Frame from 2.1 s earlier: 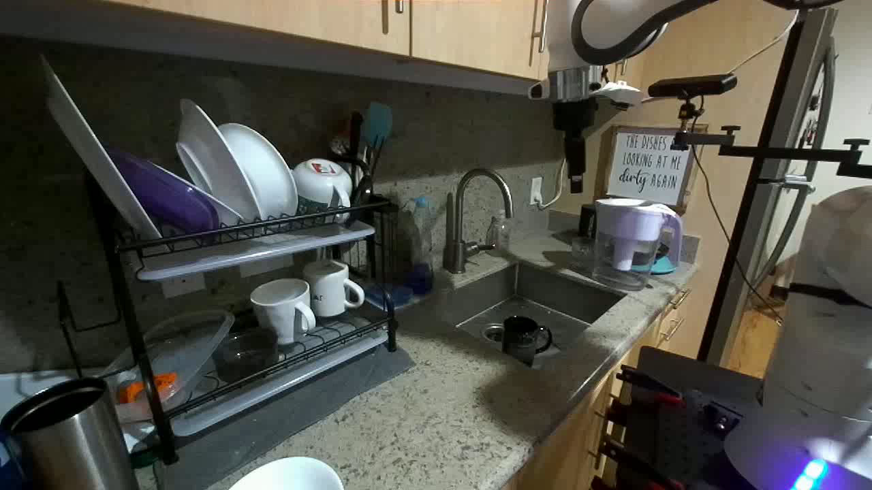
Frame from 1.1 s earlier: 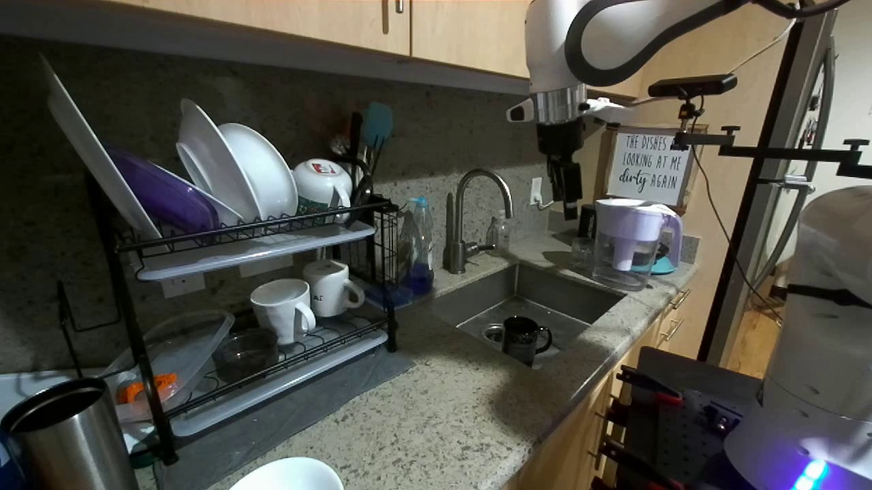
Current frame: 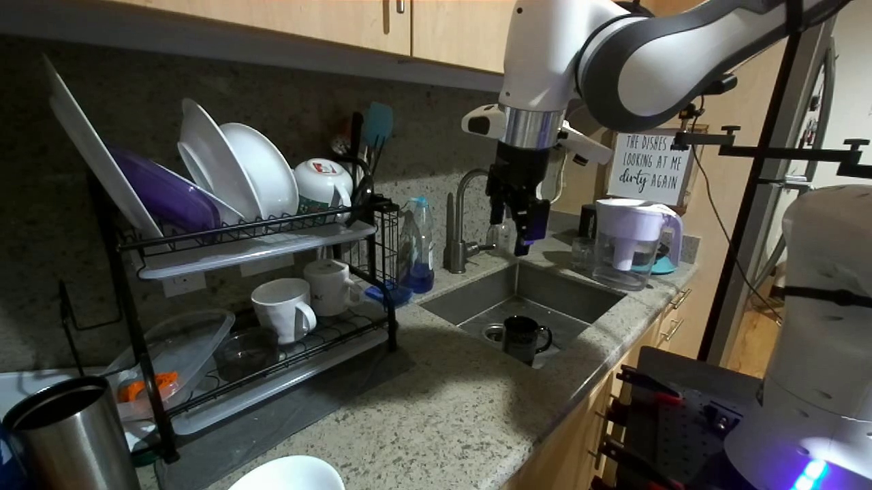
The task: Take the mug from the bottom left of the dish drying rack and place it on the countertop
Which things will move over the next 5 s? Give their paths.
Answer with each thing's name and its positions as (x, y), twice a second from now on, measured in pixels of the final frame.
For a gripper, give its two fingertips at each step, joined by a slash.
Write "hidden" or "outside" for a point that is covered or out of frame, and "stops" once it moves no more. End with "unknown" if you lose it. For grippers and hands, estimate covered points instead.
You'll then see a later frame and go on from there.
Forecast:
gripper: (494, 224)/(518, 252) (494, 223)/(518, 252) (460, 235)/(481, 268) (426, 251)/(446, 287) (404, 278)/(416, 316) (403, 290)/(398, 323) (399, 304)/(392, 339) (391, 304)/(378, 337) (343, 308)/(321, 342) (343, 300)/(317, 333) (346, 297)/(319, 331)

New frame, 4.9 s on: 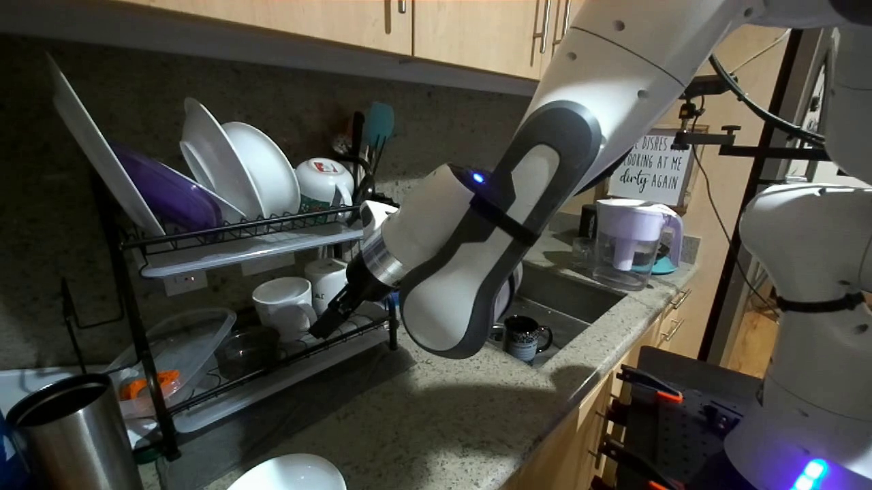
gripper: (345, 295)/(317, 329) (358, 307)/(336, 347) (372, 337)/(371, 389) (387, 328)/(410, 377) (390, 317)/(430, 356) (391, 321)/(436, 357) (387, 332)/(435, 365) (374, 338)/(431, 357) (360, 321)/(419, 325) (345, 316)/(401, 314) (337, 317)/(386, 312)

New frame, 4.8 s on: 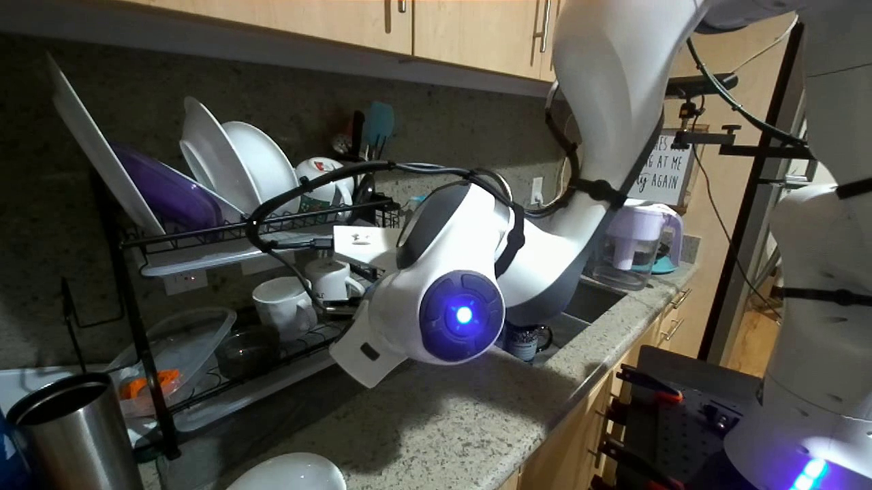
gripper: (341, 312)/(394, 309) (333, 322)/(379, 311) (330, 330)/(374, 313) (328, 333)/(373, 315) (308, 344)/(354, 319) (306, 340)/(348, 312) (306, 325)/(343, 297) (315, 329)/(349, 303) (326, 329)/(343, 317) (333, 330)/(333, 330) (326, 333)/(326, 333)

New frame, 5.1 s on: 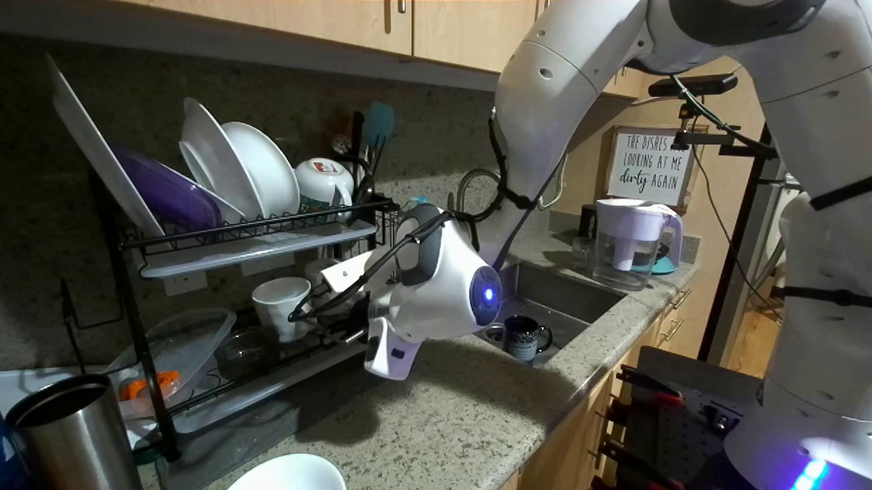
gripper: (325, 333)/(326, 333) (314, 327)/(314, 327) (300, 331)/(324, 319) (300, 331)/(340, 309) (311, 327)/(348, 303) (314, 327)/(348, 301) (305, 321)/(334, 300) (308, 320)/(317, 313) stops

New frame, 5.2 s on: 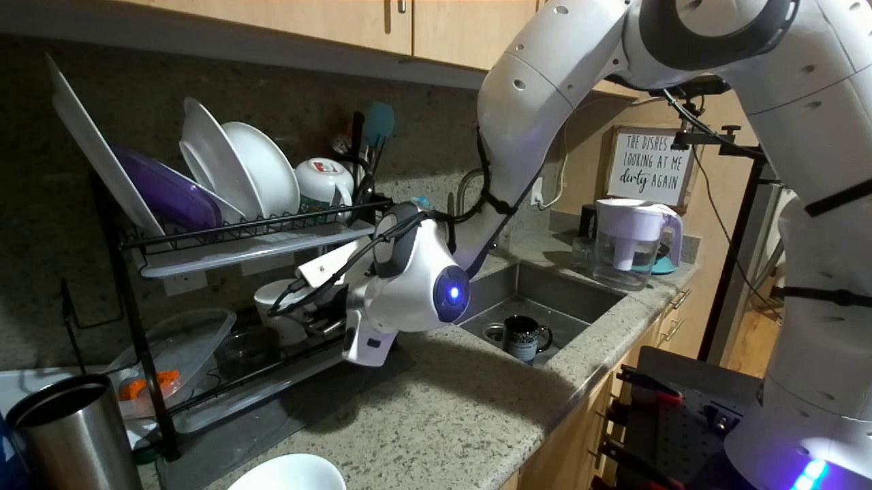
white ceramic mug: (285, 312) (289, 314) (291, 315) (293, 316) (297, 315) (305, 311) (310, 308) (311, 305) (312, 303) (311, 306) (309, 312)
gripper: (309, 320)/(317, 315) (313, 320)/(321, 315) (315, 318)/(323, 313) (317, 319)/(325, 314) (321, 315)/(330, 310) (329, 313)/(337, 307) (335, 311)/(343, 305) (335, 304)/(343, 298) stops

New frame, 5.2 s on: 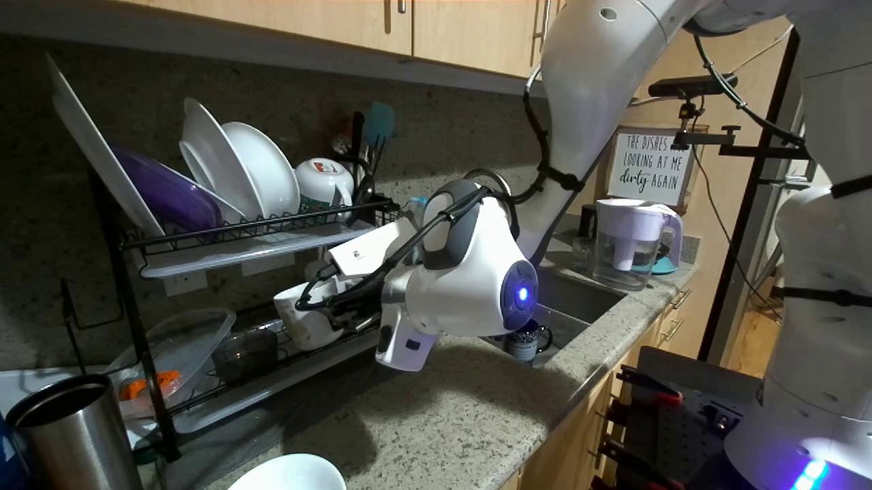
white ceramic mug: (308, 314) (310, 325) (313, 336) (315, 347) (315, 357) (315, 368) (323, 371) (327, 377) stops
gripper: (331, 308)/(340, 303) (332, 315)/(341, 309) (337, 327)/(346, 320) (341, 339)/(350, 332) (340, 350)/(349, 343) (342, 363)/(351, 354) (350, 369)/(358, 360) (353, 376)/(361, 367) (356, 381)/(364, 373) stops

